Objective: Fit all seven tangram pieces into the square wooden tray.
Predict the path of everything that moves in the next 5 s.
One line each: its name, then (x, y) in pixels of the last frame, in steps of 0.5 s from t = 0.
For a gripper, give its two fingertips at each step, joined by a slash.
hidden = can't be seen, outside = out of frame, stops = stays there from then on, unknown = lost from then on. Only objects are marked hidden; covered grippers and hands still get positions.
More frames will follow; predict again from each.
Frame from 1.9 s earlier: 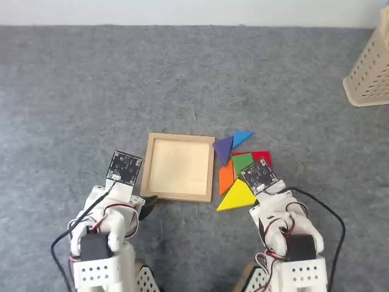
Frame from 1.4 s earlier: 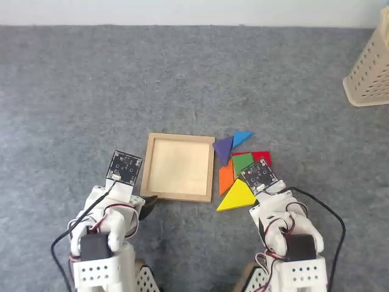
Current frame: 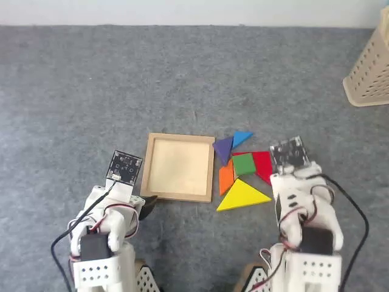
red large triangle: (258, 163) (258, 163) (258, 163) (261, 161) (262, 161) (269, 161) (277, 161) (281, 160) (281, 158) (284, 155) (289, 147)
green square: (244, 164) (244, 164) (242, 159) (243, 156) (243, 156) (251, 152) (259, 147) (264, 145) hidden hidden (268, 153)
right gripper: (291, 187)/(282, 190) (261, 166)/(253, 172) (255, 161)/(249, 167) (259, 159)/(253, 164) (260, 159)/(253, 164) (266, 156)/(260, 161) (273, 152)/(267, 157) (264, 148)/(258, 152) (258, 147)/(251, 151) (280, 151)/(272, 156) (292, 147)/(282, 154)

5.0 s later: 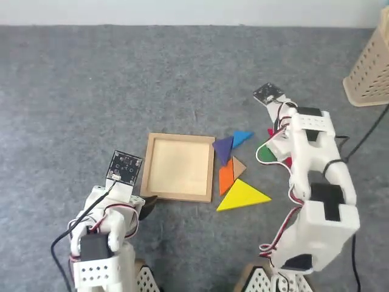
red large triangle: (289, 147) (290, 149) (291, 152) (292, 153) (292, 154) (292, 158) (293, 157) (293, 157) (285, 153) (264, 147) (218, 148)
green square: (268, 153) (264, 147) (260, 142) (260, 142) (260, 142) (260, 142) (260, 142) (260, 142) (260, 142) (260, 142) hidden
right gripper: (292, 147)/(282, 154) (295, 145)/(280, 153) (298, 143)/(278, 153) (301, 146)/(279, 154) (301, 148)/(279, 155) (302, 152)/(282, 157) (303, 153)/(284, 157) (303, 153)/(284, 157) (295, 150)/(276, 154) (275, 143)/(255, 149) (228, 142)/(209, 151)

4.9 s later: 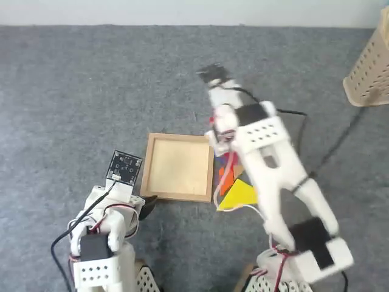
red large triangle: (227, 144) (188, 162) (181, 165) (181, 166) (173, 166) (165, 167) (164, 167) (169, 168) (175, 169) (179, 170) (180, 169)
square wooden tray: (178, 167) (178, 167) (178, 167) (178, 167) (178, 167) (178, 167) (178, 167) (181, 168) (187, 168) (191, 168) (194, 168)
right gripper: (237, 138)/(218, 147) (198, 157)/(179, 166) (191, 160)/(172, 166) (192, 155)/(170, 163) (187, 161)/(172, 168) (182, 166)/(173, 173) (193, 165)/(186, 171) (209, 163)/(201, 167) (215, 164)/(207, 168) (207, 165)/(199, 169) (200, 164)/(193, 168)

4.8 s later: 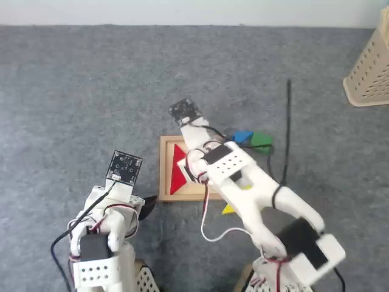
yellow large triangle: (247, 199) (247, 199) (247, 199) (247, 199) (246, 199) (243, 201) (241, 202) (247, 199) (257, 193) (268, 187) (271, 185)
right gripper: (202, 165)/(194, 170) (197, 161)/(190, 166) (222, 150)/(215, 154) (256, 178)/(247, 186) (253, 194)/(242, 206) (251, 194)/(243, 208) (249, 195)/(243, 211) (254, 191)/(248, 207) (265, 184)/(256, 199) (276, 177)/(264, 191) (279, 175)/(266, 188)

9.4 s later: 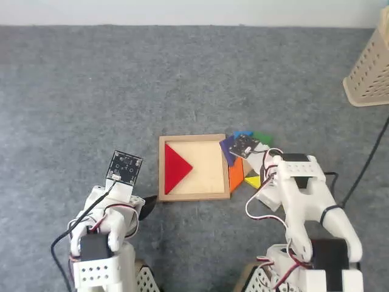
tan small triangle: (247, 165) (247, 164) (247, 163) (247, 162) (247, 162) (247, 162) (247, 162) (247, 161) (247, 159) stops
right gripper: (280, 176)/(267, 195) (279, 175)/(266, 193) (278, 173)/(266, 191) (277, 172)/(265, 189) (277, 172)/(265, 190) (277, 172)/(266, 189) (276, 171)/(265, 188) (276, 170)/(265, 187) (277, 170)/(265, 186) stops

